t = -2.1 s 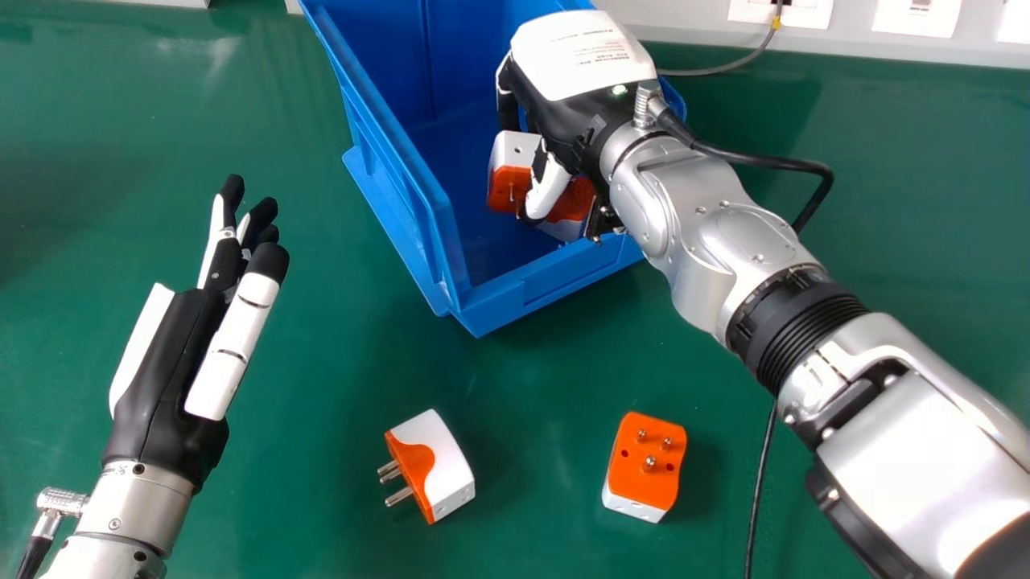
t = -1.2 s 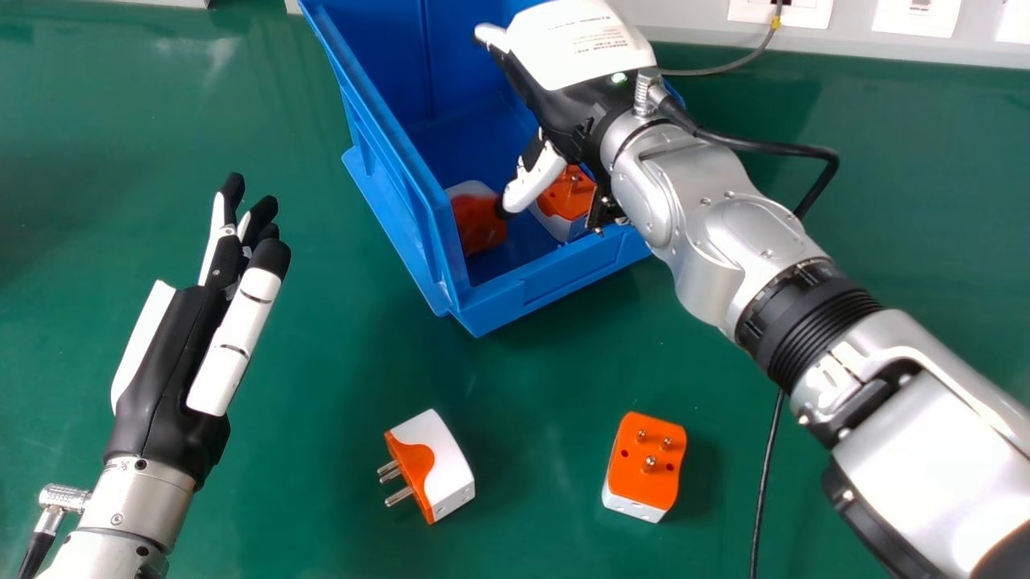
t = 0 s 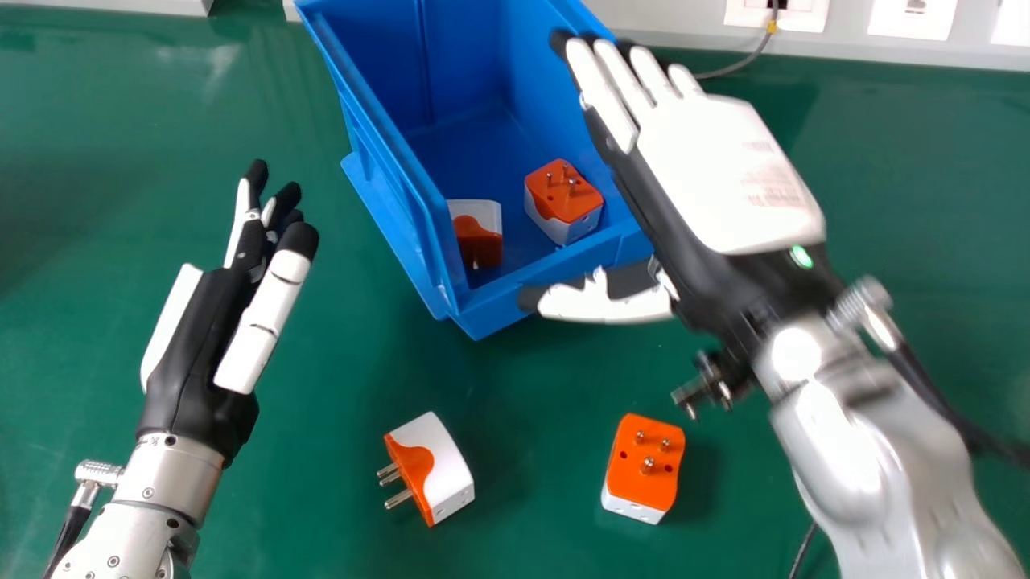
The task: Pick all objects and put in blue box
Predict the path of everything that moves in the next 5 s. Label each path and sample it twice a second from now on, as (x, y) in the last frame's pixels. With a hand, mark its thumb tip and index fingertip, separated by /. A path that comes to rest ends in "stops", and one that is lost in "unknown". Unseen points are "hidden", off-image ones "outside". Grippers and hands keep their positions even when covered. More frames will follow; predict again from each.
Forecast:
left robot hand: (304, 230)/(293, 188) (287, 232)/(266, 188) (270, 235)/(240, 187) (254, 237)/(217, 187) (247, 241)/(208, 190) (231, 236)/(197, 189) (223, 228)/(196, 184) (228, 226)/(199, 180) (232, 219)/(201, 172) stops
right robot hand: (525, 299)/(557, 39) (545, 381)/(588, 129) (565, 462)/(620, 219) (586, 530)/(647, 298) (612, 544)/(654, 331) (622, 545)/(645, 356) (620, 533)/(630, 364) (620, 525)/(623, 364) (627, 533)/(621, 375) (638, 545)/(620, 393) (638, 549)/(618, 402)

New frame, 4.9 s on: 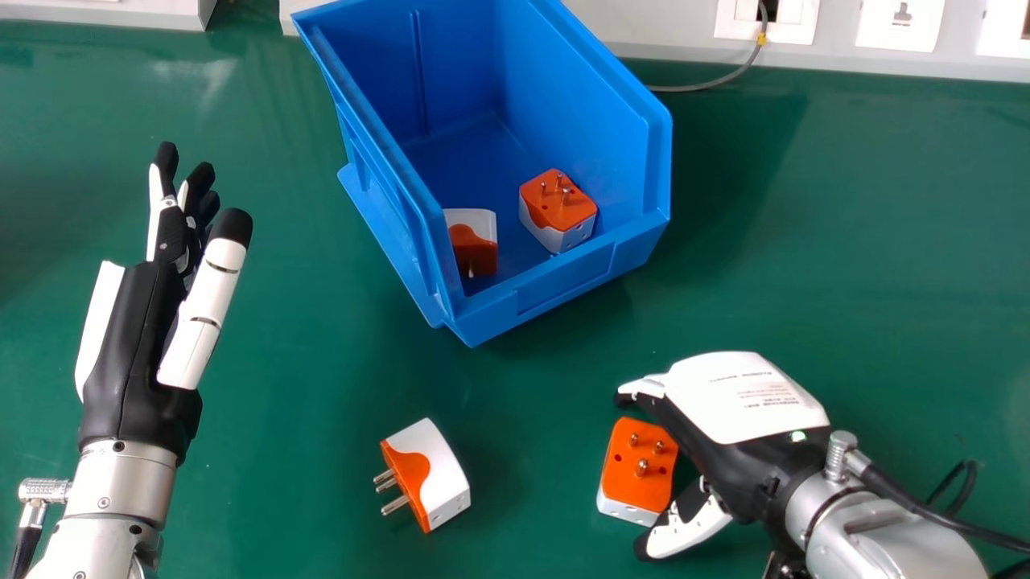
orange and white plug adapter: (642, 468) (636, 470) (633, 465) (633, 466) (636, 471) (633, 489) (628, 429) (633, 329) (626, 237) (560, 130) (510, 93)
right robot hand: (639, 548)/(620, 400) (633, 552)/(610, 407) (629, 538)/(603, 415) (629, 536)/(602, 422) (631, 542)/(607, 429) (624, 565)/(600, 445) (618, 511)/(595, 380) (618, 415)/(598, 274) (607, 325)/(591, 182) (542, 209)/(534, 79) (510, 166)/(488, 53)

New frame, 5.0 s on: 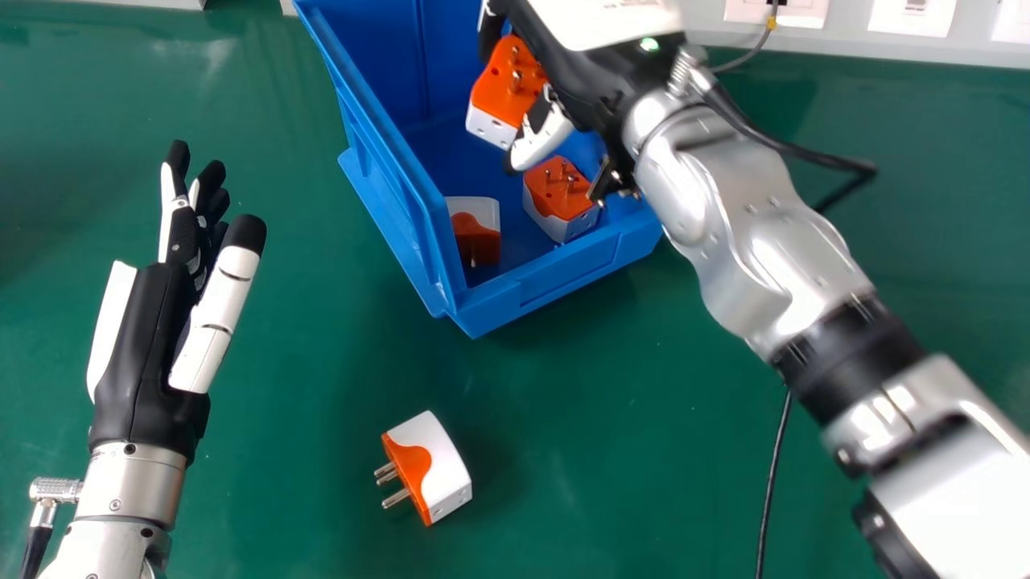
orange and white plug adapter: (510, 93) (502, 105) (499, 118) (488, 125) (471, 127) (453, 129) (446, 133) stops
left robot hand: (251, 220)/(217, 167) (262, 223)/(228, 170) (268, 221)/(237, 170) (265, 218)/(233, 169) (255, 215)/(221, 165) (245, 212)/(209, 162) (237, 220)/(197, 171) (230, 235)/(185, 188) (230, 243)/(185, 195) (234, 242)/(189, 196) (235, 241)/(193, 198)
right robot hand: (510, 166)/(488, 53) (509, 174)/(481, 65) (508, 185)/(477, 78) (501, 189)/(478, 67) (492, 187)/(480, 39) (483, 186)/(482, 11) (513, 293)/(521, 85) (568, 473)/(583, 228) (581, 573)/(595, 331) (563, 577)/(520, 367) (534, 577)/(459, 390)

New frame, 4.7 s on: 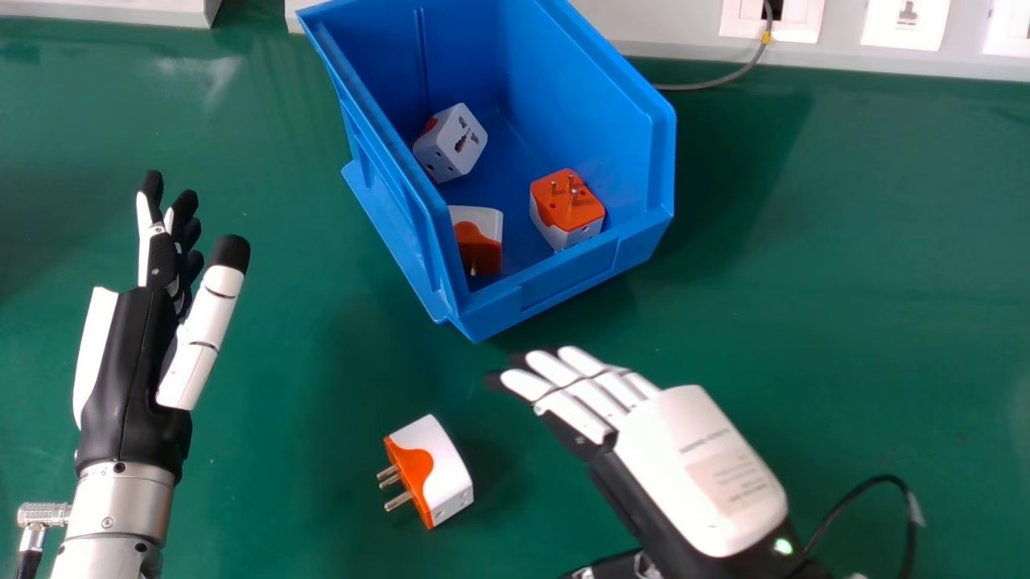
left robot hand: (235, 241)/(190, 196) (235, 241)/(195, 199) (232, 238)/(191, 193) (228, 233)/(185, 187) (231, 232)/(192, 189) (235, 232)/(200, 190) (233, 227)/(200, 183) (233, 224)/(201, 177) (239, 219)/(205, 171) (241, 216)/(207, 167) (241, 214)/(209, 164)
right robot hand: (555, 577)/(489, 381) (519, 577)/(438, 396) (481, 577)/(401, 395) (465, 571)/(376, 401) (455, 555)/(372, 398) (454, 532)/(380, 384) (454, 542)/(377, 399) (451, 552)/(364, 412) (447, 542)/(359, 403) (444, 541)/(354, 413) (443, 544)/(351, 434)

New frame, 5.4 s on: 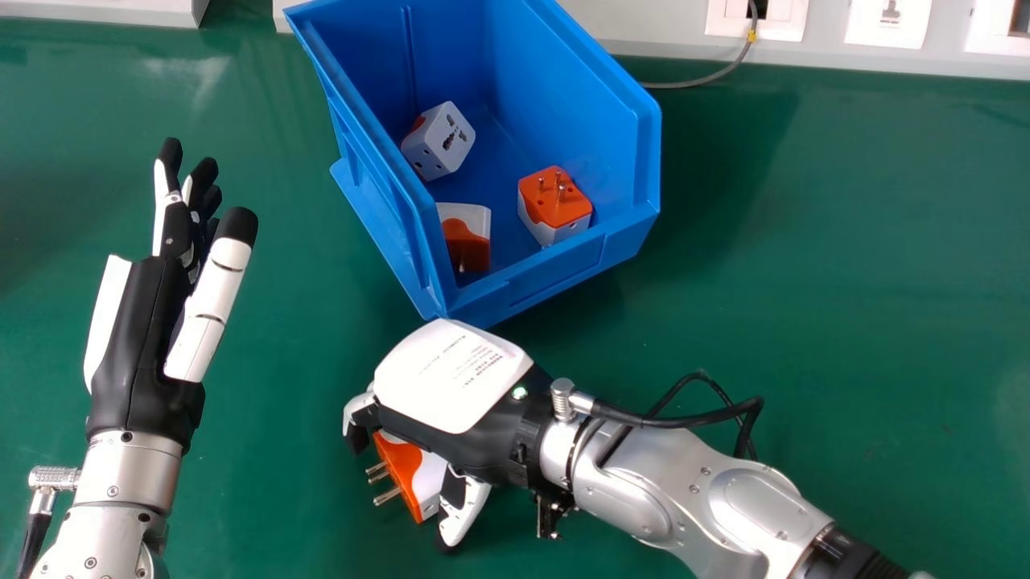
orange and white plug adapter: (417, 466) (425, 465) (429, 461) (441, 458) (467, 458) (463, 450) (525, 439) (607, 351) (589, 207) (562, 147) (536, 87)
right robot hand: (443, 544)/(357, 445) (446, 540)/(377, 450) (447, 536)/(383, 447) (452, 534)/(398, 444) (465, 536)/(427, 439) (452, 532)/(414, 428) (504, 529)/(472, 415) (575, 433)/(555, 328) (557, 285)/(542, 180) (538, 222)/(522, 119) (520, 159)/(502, 58)

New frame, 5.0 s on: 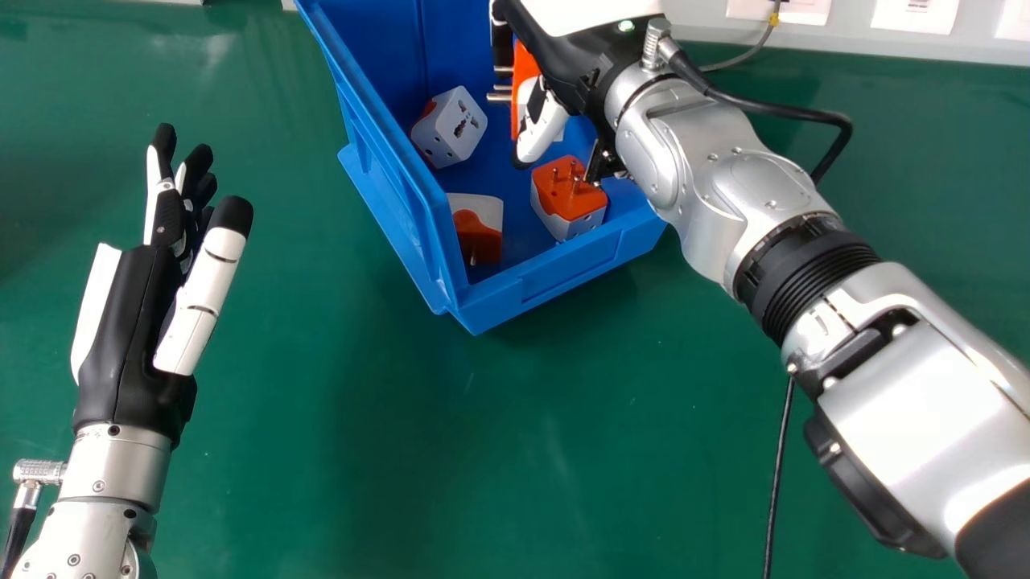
orange and white plug adapter: (473, 238) (473, 238) (496, 238) stops
orange and white plug adapter: (536, 87) (526, 148) (459, 185) (459, 185) (459, 185) (459, 187) (460, 194) stops
left robot hand: (237, 203)/(204, 151) (235, 203)/(203, 151) (240, 203)/(203, 153) (244, 194)/(207, 141) (253, 195)/(212, 141) (273, 209)/(230, 153) (301, 230)/(262, 172) (263, 247)/(258, 200) (223, 255)/(240, 216) (210, 259)/(231, 219) (198, 262)/(221, 222)
right robot hand: (520, 159)/(502, 58) (526, 172)/(489, 43) (510, 183)/(476, 8) (488, 169)/(494, 0) (504, 188)/(568, 0) (579, 251)/(686, 42) (670, 291)/(782, 148) (786, 284)/(814, 202) (847, 272)/(817, 214) (861, 277)/(830, 218) (875, 283)/(843, 223)

